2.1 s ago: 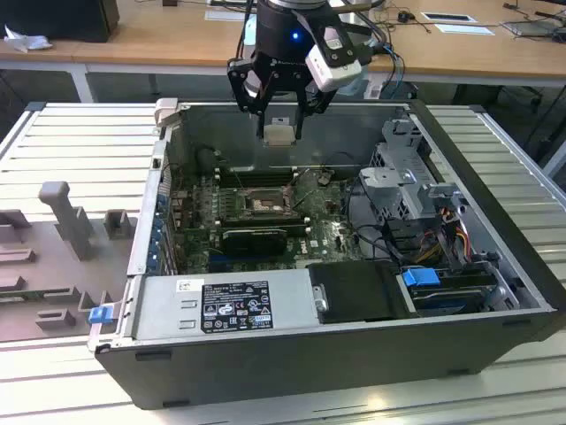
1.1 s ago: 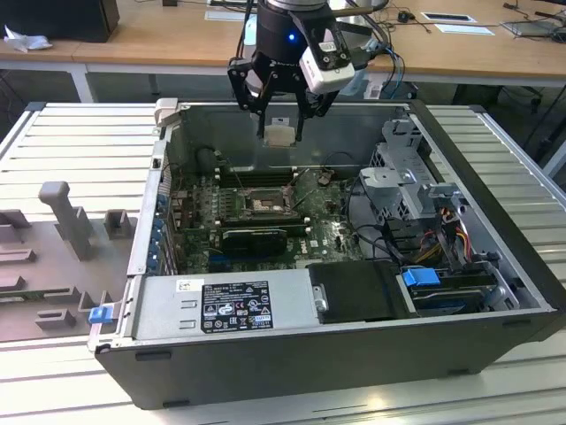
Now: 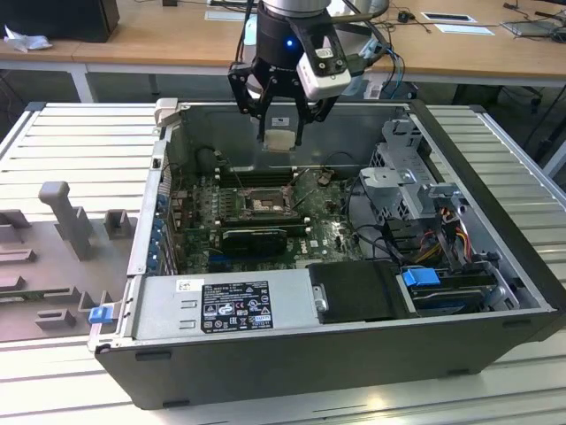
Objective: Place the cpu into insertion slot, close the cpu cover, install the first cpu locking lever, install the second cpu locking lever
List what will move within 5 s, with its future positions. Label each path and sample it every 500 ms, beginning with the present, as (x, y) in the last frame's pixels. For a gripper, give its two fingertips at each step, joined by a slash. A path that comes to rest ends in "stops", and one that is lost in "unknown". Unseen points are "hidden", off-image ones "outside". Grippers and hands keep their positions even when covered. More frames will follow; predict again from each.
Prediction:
silver CPU chip: (279, 141) (279, 143) (279, 145) (279, 148) (279, 151) (279, 153) (279, 155) (279, 157) stops
gripper: (296, 144)/(265, 140) (296, 146)/(265, 141) (296, 148)/(265, 143) (296, 152)/(266, 147) (296, 155)/(266, 150) (296, 157)/(266, 152) (296, 159)/(266, 154) (296, 161)/(267, 154) (296, 163)/(267, 155) stops

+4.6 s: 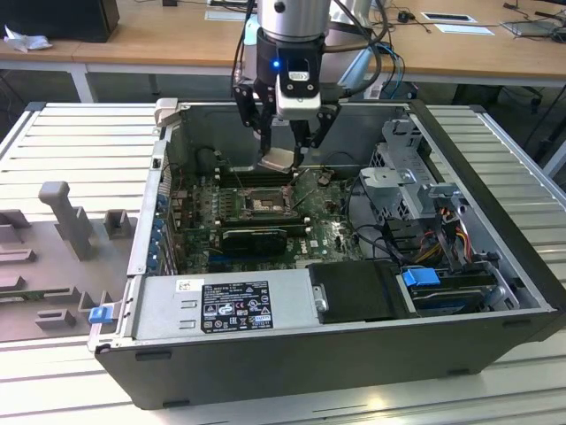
gripper: (296, 166)/(268, 156) (296, 167)/(268, 157) (295, 169)/(269, 158) (295, 170)/(269, 158) (294, 171)/(270, 158) (294, 172)/(270, 159) (293, 174)/(271, 159) (293, 175)/(272, 160) (292, 176)/(272, 161) stops

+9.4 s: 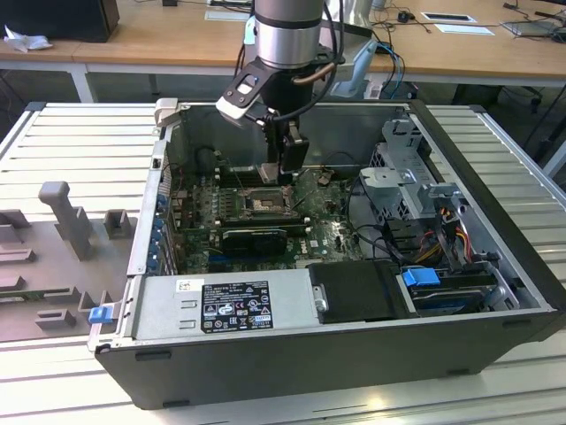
silver CPU chip: (273, 173) (273, 173) (273, 173) (273, 173) (272, 174) (272, 174) (272, 175) (272, 177) (271, 181) (270, 186) (269, 190)
gripper: (283, 184)/(275, 166) (283, 184)/(275, 166) (282, 184)/(275, 167) (281, 185)/(275, 167) (280, 185)/(275, 168) (279, 186)/(275, 168) (278, 188)/(276, 170) (278, 189)/(276, 171) (277, 194)/(276, 177) (276, 199)/(274, 181) (274, 203)/(271, 185)

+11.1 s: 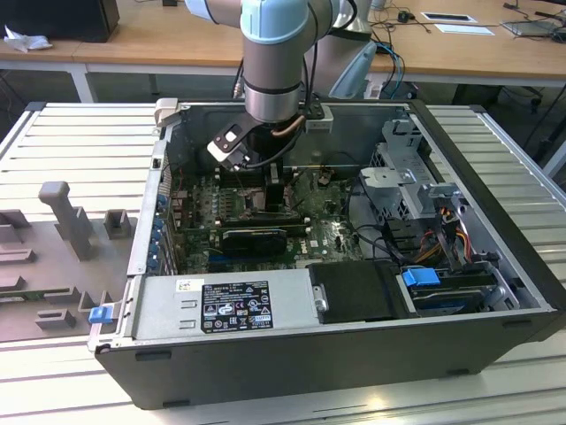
gripper: (272, 212)/(269, 192) (272, 210)/(269, 191) (271, 204)/(270, 196) (270, 200)/(270, 199) (270, 199)/(270, 199) (271, 198)/(271, 198) (277, 198)/(277, 198) (277, 193)/(277, 193) (278, 191)/(278, 191) (278, 189)/(278, 189) (278, 186)/(278, 186)

